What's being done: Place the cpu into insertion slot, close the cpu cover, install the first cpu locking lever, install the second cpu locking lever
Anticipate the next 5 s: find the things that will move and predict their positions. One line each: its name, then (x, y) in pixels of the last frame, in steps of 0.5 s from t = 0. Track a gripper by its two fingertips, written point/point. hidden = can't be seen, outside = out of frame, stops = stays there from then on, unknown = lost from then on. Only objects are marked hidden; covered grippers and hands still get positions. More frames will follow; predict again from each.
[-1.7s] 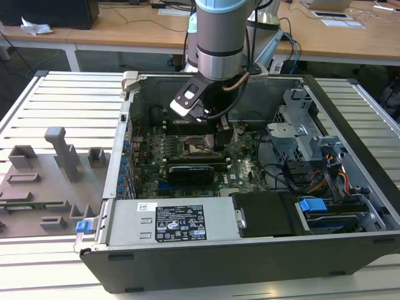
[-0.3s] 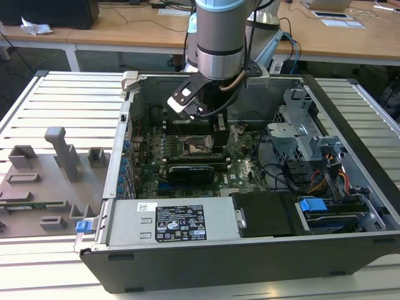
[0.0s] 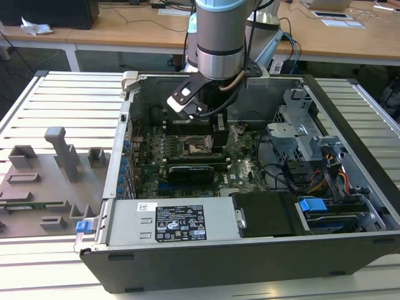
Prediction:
silver CPU chip: (214, 142) (213, 142) (212, 139) (210, 134) (210, 132) (210, 132) (209, 132) stops
gripper: (217, 151)/(215, 137) (216, 151)/(214, 138) (214, 151)/(212, 138) (213, 143)/(211, 130) (212, 141)/(210, 128) (212, 141)/(210, 128) (211, 141)/(209, 128) (210, 141)/(208, 128) stops

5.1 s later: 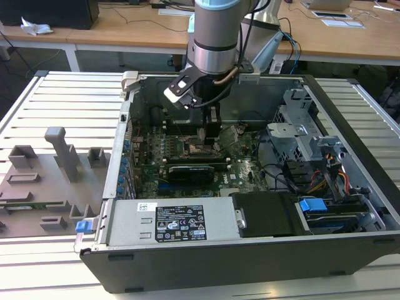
silver CPU chip: (207, 134) (206, 134) (206, 135) (204, 137) (203, 138) (202, 140) (201, 141) stops
gripper: (209, 144)/(207, 131) (209, 144)/(207, 131) (206, 144)/(204, 132) (204, 146)/(202, 133) (203, 147)/(202, 134) (203, 149)/(201, 137) (203, 150)/(201, 137) (202, 151)/(200, 139) stops

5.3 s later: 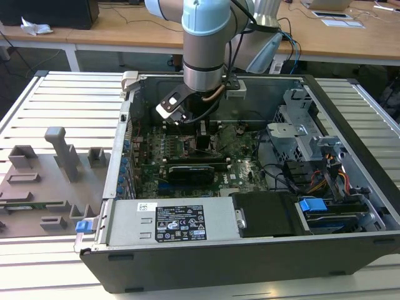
gripper: (200, 154)/(199, 141) (200, 154)/(199, 141) (201, 154)/(199, 138) (201, 151)/(199, 135) (201, 145)/(200, 136) (201, 135)/(201, 134) (201, 129)/(201, 129) (202, 124)/(202, 124) (202, 118)/(202, 118) stops

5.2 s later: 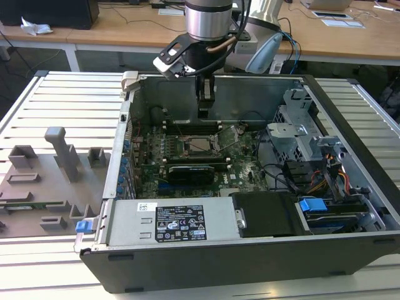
gripper: (202, 117)/(202, 117) (203, 117)/(203, 117) (206, 117)/(206, 117) (214, 117)/(214, 117) (222, 117)/(222, 117) (229, 117)/(229, 117) (234, 117)/(234, 117) (239, 117)/(239, 117) (242, 117)/(242, 117) (242, 118)/(242, 118) (243, 121)/(243, 120)

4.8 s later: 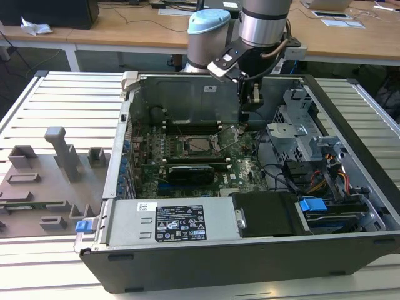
gripper: (243, 119)/(243, 119) (243, 122)/(243, 122) (245, 123)/(245, 123) (246, 125)/(245, 124) (246, 127)/(246, 127) (246, 130)/(246, 130) (245, 132)/(245, 132) (244, 134)/(244, 134) (243, 134)/(242, 134) (242, 134)/(242, 134) (239, 134)/(239, 134)

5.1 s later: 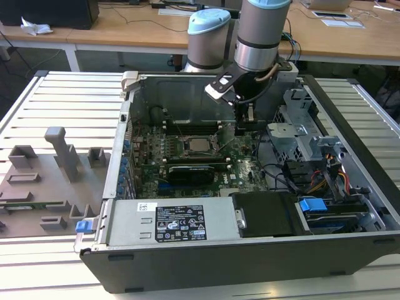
metal CPU socket cover: (225, 136) (224, 136) (223, 136) (222, 135) (222, 135) (221, 135) (220, 135) (219, 134) (217, 134) stops
gripper: (239, 134)/(239, 134) (237, 134)/(237, 134) (236, 134)/(236, 134) (234, 134)/(234, 134) (233, 134)/(233, 134) (231, 134)/(231, 134) (230, 134)/(230, 134) (228, 134)/(228, 134) (226, 134)/(226, 134) (224, 134)/(224, 134) (222, 134)/(222, 134)

